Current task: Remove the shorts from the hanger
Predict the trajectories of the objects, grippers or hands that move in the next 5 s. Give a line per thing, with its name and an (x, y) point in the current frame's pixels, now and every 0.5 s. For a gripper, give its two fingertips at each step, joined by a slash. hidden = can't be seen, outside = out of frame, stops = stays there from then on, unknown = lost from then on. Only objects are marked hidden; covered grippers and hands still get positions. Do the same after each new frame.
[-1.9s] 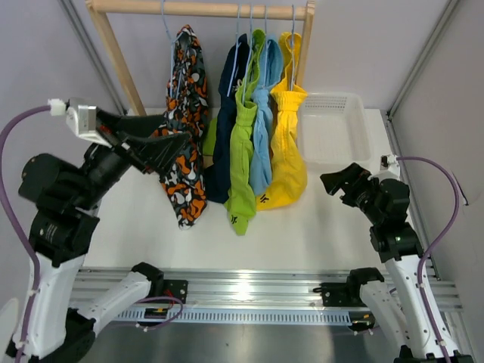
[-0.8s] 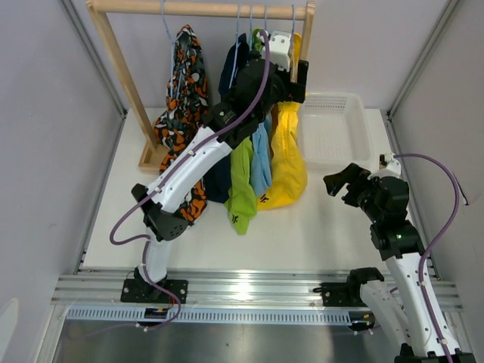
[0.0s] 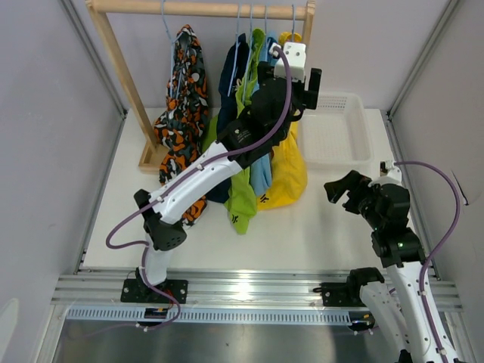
yellow shorts: (286, 140) (286, 139) (286, 139) (275, 137) (239, 166) (202, 202) (197, 216) (196, 220) (198, 218) (237, 202) (256, 205)
light blue shorts: (264, 117) (263, 117) (263, 117) (254, 121) (255, 115) (261, 114) (259, 120) stops
lime green shorts: (242, 140) (242, 140) (242, 140) (237, 141) (233, 134) (233, 129) (234, 133) stops
navy shorts: (225, 125) (225, 125) (225, 125) (222, 125) (217, 121) (216, 119) (219, 121) stops
light blue wire hanger: (293, 53) (293, 53) (292, 52) (277, 48) (239, 97) (202, 138) (204, 149) (201, 154) (196, 157) (177, 129) (195, 119)
robot's left gripper: (280, 76)/(312, 80) (273, 64)/(303, 66) (293, 72)/(294, 72) (276, 64)/(276, 64) (227, 82)/(227, 82) (164, 159)/(164, 159) (185, 169)/(185, 169) (176, 177)/(176, 177) (173, 183)/(173, 183) (165, 185)/(165, 185) (203, 147)/(203, 147)
robot's right gripper: (326, 184)/(348, 192) (326, 186)/(348, 194) (326, 187)/(348, 195) (325, 187)/(347, 195) (322, 181)/(343, 185) (304, 175)/(319, 158) (271, 174)/(286, 154) (263, 162)/(281, 143) (266, 152)/(266, 152) (328, 125)/(328, 125) (283, 156)/(283, 156)

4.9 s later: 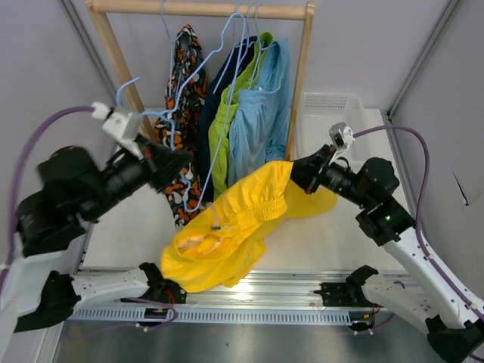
yellow shorts: (238, 225) (342, 108) (362, 84) (337, 111) (341, 130) (345, 131) stops
light blue wire hanger: (193, 113) (207, 147) (164, 141) (99, 116) (128, 121) (143, 94) (148, 72) (153, 62) (155, 64) stops
robot's left gripper: (193, 154)/(193, 154) (205, 187)/(205, 187) (200, 189)/(200, 189) (114, 156)/(114, 156) (145, 151)/(145, 151) (143, 120)/(143, 120) (159, 69)/(159, 69) (167, 67)/(167, 67) (152, 87)/(164, 86) (115, 93)/(151, 92) (201, 86)/(226, 101)
robot's right gripper: (281, 163)/(281, 163) outside (355, 38)/(355, 38) (333, 68)/(334, 68) (324, 143)/(343, 152) (343, 137)/(364, 146) (334, 162)/(354, 168) (329, 171)/(349, 176) (326, 176)/(348, 180) (328, 177)/(350, 181) (329, 178)/(351, 183)

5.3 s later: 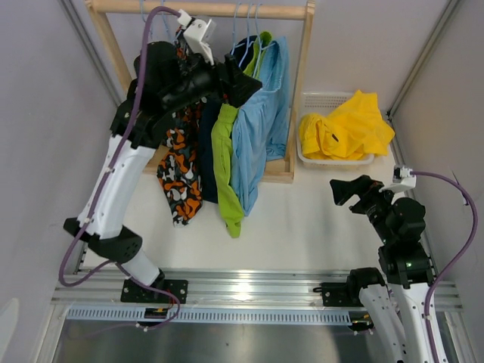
light blue shorts: (259, 121) (259, 121) (257, 122) (257, 121) (249, 123) (218, 160) (208, 208) (220, 218) (224, 201) (235, 205) (241, 209)
lime green shorts: (234, 135) (234, 135) (231, 135) (232, 135) (229, 135) (238, 125) stops
light blue wire hanger: (259, 57) (259, 57) (259, 57) (259, 56) (250, 56) (214, 107) (201, 161) (207, 160) (203, 151) (190, 132) (199, 130)
robot's left gripper: (237, 73)/(261, 84) (245, 68)/(271, 76) (250, 74)/(275, 80) (257, 72)/(257, 72) (239, 64)/(239, 64) (204, 143)/(204, 143) (192, 181)/(192, 181) (198, 181)/(198, 181) (190, 180)/(190, 180) (178, 174)/(178, 174) (190, 161)/(190, 161)
robot's right gripper: (332, 180)/(354, 185) (334, 183)/(358, 188) (335, 184)/(358, 189) (335, 184)/(358, 189) (335, 183)/(358, 189) (325, 180)/(347, 175) (305, 176)/(323, 162) (267, 167)/(275, 160) (315, 135)/(316, 135) (315, 145)/(315, 145) (293, 161)/(293, 161)

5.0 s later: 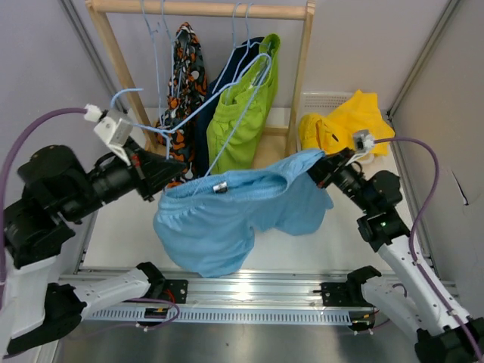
light blue shorts: (238, 210) (312, 165) (362, 92) (345, 119) (346, 121) stops
light blue wire hanger: (198, 129) (225, 166) (238, 159) (246, 107) (264, 84) (280, 68) (266, 55) (268, 54) (277, 59) (282, 67) (300, 72)
robot's left gripper: (187, 162)/(187, 162) (218, 180)/(218, 180) (233, 173)/(233, 173) (239, 129)/(239, 129) (265, 92)/(265, 92) (286, 73)/(286, 73) (277, 54)/(277, 54) (282, 51)/(282, 51) (274, 55)/(298, 58) (273, 72)/(304, 82) (228, 58)/(263, 66)
robot's right gripper: (300, 157)/(300, 157) (342, 87)/(343, 87) (348, 21)/(348, 21) (326, 128)/(347, 139) (323, 153)/(344, 161) (322, 159)/(343, 166) (316, 167)/(338, 171) (300, 175)/(323, 178) (298, 177)/(320, 179) (301, 180)/(324, 181) (303, 182)/(326, 184)

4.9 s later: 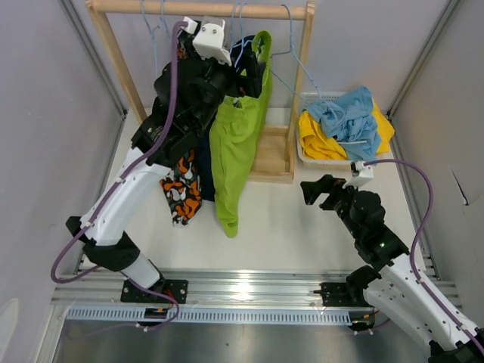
lime green shorts: (238, 130) (239, 130) (241, 130) (240, 127) (230, 134) (214, 186) (208, 205) (206, 210) (215, 204) (225, 199) (237, 220)
light blue wire hanger: (301, 72) (286, 72) (288, 72) (283, 71) (276, 68) (281, 68) (287, 70) (280, 70) (280, 70) (278, 70) (273, 70)
light blue wire hanger: (243, 59) (243, 59) (246, 58) (244, 54) (230, 67) (217, 144) (223, 168) (223, 166) (217, 161) (152, 108) (176, 102)
robot's left gripper: (227, 55)/(263, 62) (226, 71)/(258, 78) (235, 85)/(246, 87) (237, 74)/(237, 74) (213, 80)/(213, 80) (187, 175)/(187, 175) (194, 192)/(194, 192) (193, 194)/(193, 194) (184, 192)/(184, 192) (167, 180)/(167, 180) (172, 166)/(172, 166)
robot's right gripper: (303, 182)/(325, 184) (305, 184)/(328, 186) (304, 188)/(327, 190) (303, 190)/(326, 192) (305, 190)/(328, 192) (300, 184)/(323, 180) (281, 185)/(300, 173) (264, 170)/(283, 158) (287, 149)/(287, 149) (308, 145)/(308, 145) (296, 164)/(296, 164)

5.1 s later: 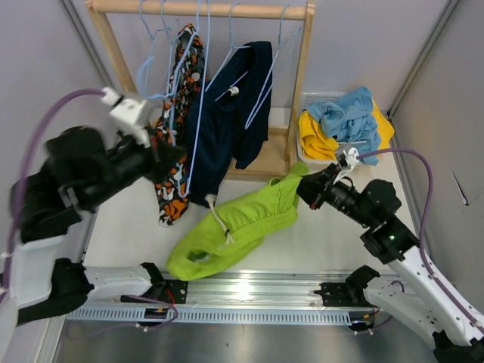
light blue shorts: (348, 123) (348, 123) (348, 123) (347, 125) (346, 129) (347, 133) (348, 135) stops
lime green shorts: (240, 225) (326, 219) (308, 152) (311, 118) (309, 140) (309, 142) stops
light blue wire hanger: (272, 70) (278, 70) (282, 65) (288, 65) (281, 70) (291, 70) (290, 70) (289, 70) (283, 70) (278, 70) (278, 70)
light blue wire hanger: (184, 102) (213, 132) (243, 88) (246, 71) (251, 68) (252, 63) (249, 66) (245, 69) (246, 70) (246, 70) (251, 70)
robot's left gripper: (187, 150)/(187, 150) (204, 167)/(204, 167) (245, 103)/(245, 103) (240, 92)/(240, 92) (249, 89)/(249, 89) (260, 76)/(260, 76) (265, 78)/(272, 78) (220, 86)/(249, 94) (193, 72)/(225, 78) (212, 79)/(221, 80) (216, 77)/(216, 77)
robot's right gripper: (290, 178)/(290, 178) (337, 143)/(337, 143) (352, 74)/(352, 74) outside (352, 107)/(355, 109) (335, 143)/(352, 155) (309, 156)/(333, 167) (299, 164)/(324, 173) (302, 174)/(329, 181) (308, 184)/(335, 191) (310, 186)/(336, 193)

